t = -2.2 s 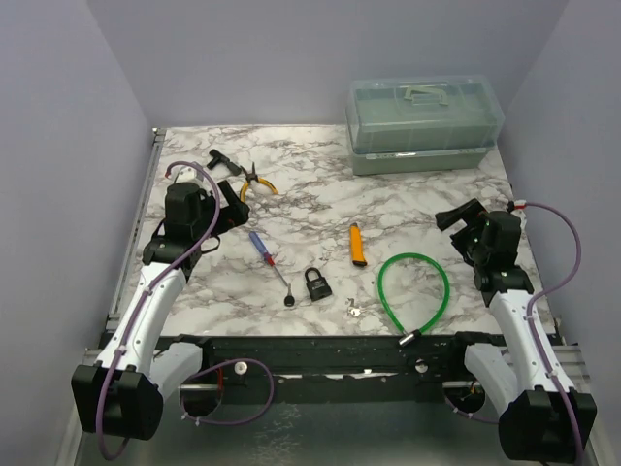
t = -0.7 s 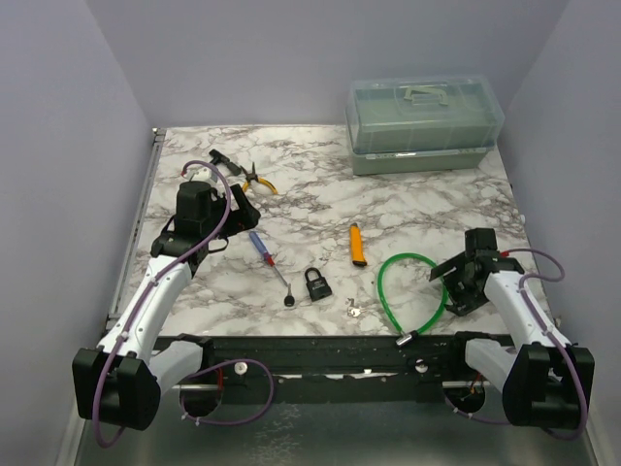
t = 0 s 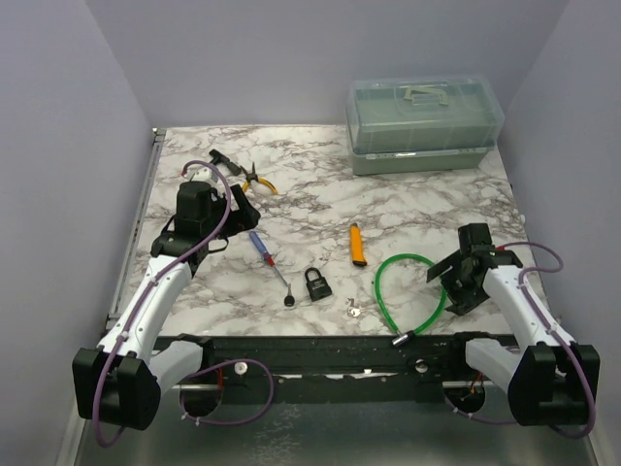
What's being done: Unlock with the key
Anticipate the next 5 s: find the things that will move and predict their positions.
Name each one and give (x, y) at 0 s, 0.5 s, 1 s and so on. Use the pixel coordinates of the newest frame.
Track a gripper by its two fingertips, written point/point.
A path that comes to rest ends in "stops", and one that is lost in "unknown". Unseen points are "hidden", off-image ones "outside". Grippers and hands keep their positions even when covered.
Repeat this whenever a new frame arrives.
green cable lock: (410, 295) (409, 282) (407, 267) (409, 257) (413, 251) (415, 248) (416, 250) (418, 251) (422, 246) (426, 245) (428, 247)
robot's left gripper: (232, 221)/(259, 213) (232, 221)/(259, 213) (232, 221)/(259, 213) (232, 222)/(259, 214) (234, 223)/(261, 216) (234, 223)/(261, 215) (243, 224)/(269, 219) (281, 239)/(304, 242) (335, 282)/(349, 296) (357, 296)/(369, 314) (351, 309)/(359, 325)
robot's right gripper: (430, 282)/(448, 309) (425, 293)/(440, 311) (426, 301)/(430, 306) (434, 260)/(438, 264) (426, 239)/(450, 261) (412, 256)/(432, 282) (399, 276)/(414, 296) (411, 282)/(414, 287) (425, 272)/(429, 277) (438, 270)/(442, 275) (438, 272)/(442, 277)

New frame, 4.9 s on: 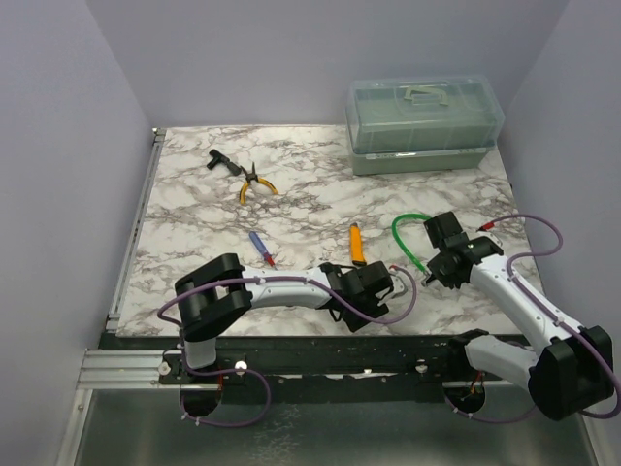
green cable lock: (428, 247) (427, 247) (427, 247) (426, 247) (426, 247) (421, 246) (416, 246) (414, 246) (413, 247) (410, 249) (409, 250)
robot's left gripper: (352, 310)/(360, 326) (350, 305)/(358, 321) (351, 300)/(357, 316) (352, 304)/(355, 318) (355, 307)/(356, 312) (357, 308)/(358, 313) (364, 306)/(366, 311) (376, 300)/(379, 305) (377, 292)/(380, 296) stops
robot's right gripper: (438, 272)/(442, 277) (438, 272)/(442, 277) (438, 272)/(442, 277) (437, 272)/(442, 277) (437, 274)/(441, 278) (434, 273)/(438, 278) (418, 275)/(422, 280) (414, 277)/(417, 282) (412, 278)/(415, 283) (410, 279)/(412, 285) (407, 280)/(410, 285)

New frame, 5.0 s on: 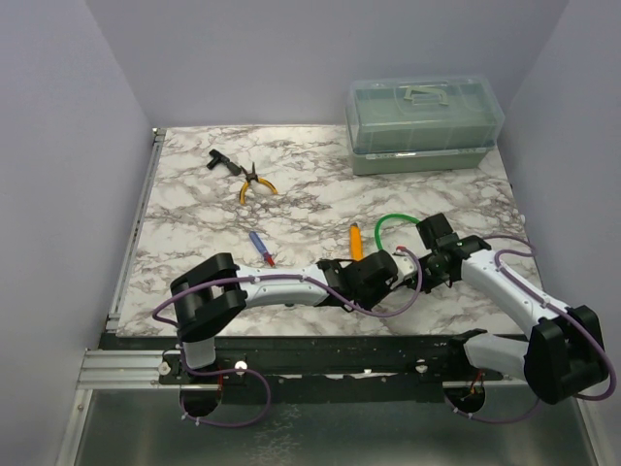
robot's left gripper: (376, 295)/(379, 300) (376, 296)/(379, 301) (376, 296)/(379, 301) (375, 296)/(378, 301) (375, 296)/(378, 301) (376, 296)/(378, 300) (376, 295)/(378, 298) (376, 296)/(376, 296) (362, 298)/(368, 309) (362, 296)/(367, 310) (367, 302)/(369, 309)
robot's right gripper: (407, 280)/(410, 285) (405, 280)/(408, 286) (404, 282)/(407, 287) (404, 282)/(407, 288) (404, 283)/(407, 288) (403, 282)/(406, 288) (403, 283)/(406, 289) (403, 284)/(406, 289) (399, 280)/(412, 303) (401, 274)/(419, 299) (401, 275)/(419, 299)

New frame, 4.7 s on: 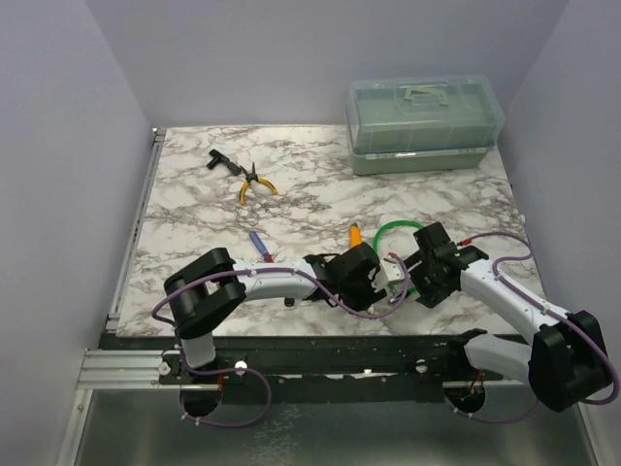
robot's left gripper: (364, 296)/(368, 308) (370, 304)/(370, 305) (371, 304)/(371, 304) (357, 307)/(362, 315) (362, 301)/(370, 314) (364, 304)/(368, 312) (365, 304)/(369, 311) (368, 304)/(368, 304) (367, 303)/(367, 303) (360, 301)/(365, 308) (361, 299)/(368, 310)
robot's right gripper: (401, 274)/(419, 299) (401, 276)/(419, 299) (401, 276)/(420, 298) (391, 269)/(411, 289) (391, 272)/(411, 291) (389, 272)/(409, 291) (388, 272)/(408, 290) (389, 275)/(409, 293) (387, 270)/(406, 287) (380, 276)/(396, 292) (380, 276)/(396, 292)

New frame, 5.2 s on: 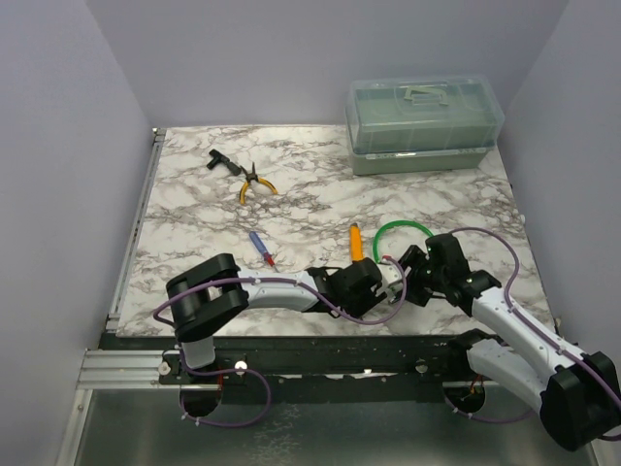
robot's left gripper: (361, 300)/(367, 310) (363, 302)/(367, 309) (361, 301)/(367, 311) (362, 305)/(362, 305) (359, 305)/(359, 305) (352, 305)/(352, 305) (349, 299)/(349, 299) (353, 295)/(353, 295) stops
robot's right gripper: (381, 278)/(397, 293) (381, 279)/(397, 294) (382, 275)/(400, 292) (383, 262)/(401, 279) (383, 261)/(401, 278) (378, 263)/(394, 281) (372, 266)/(384, 284) (355, 283)/(364, 295) (354, 287)/(359, 294) (354, 287)/(357, 291) (355, 288)/(355, 288)

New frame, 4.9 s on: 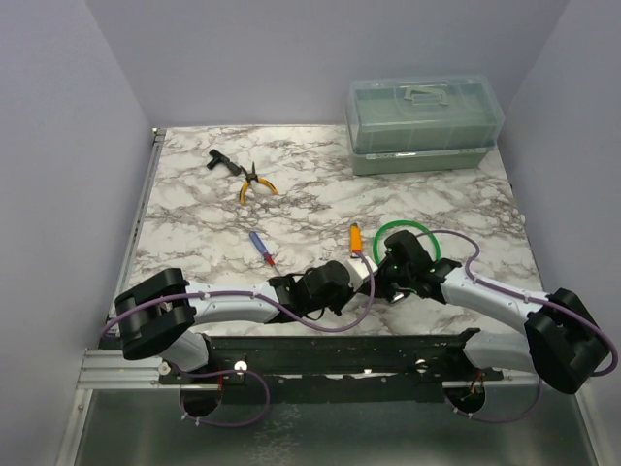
robot's left gripper: (354, 293)/(354, 293) (344, 282)/(363, 309) (331, 269)/(347, 290) (338, 260)/(345, 274) (346, 265)/(349, 275) (346, 273)/(347, 277) (346, 272)/(347, 275) stops
robot's right gripper: (355, 289)/(355, 289) (357, 282)/(357, 282) (358, 259)/(358, 259) (354, 262)/(354, 262) (350, 263)/(350, 263) stops

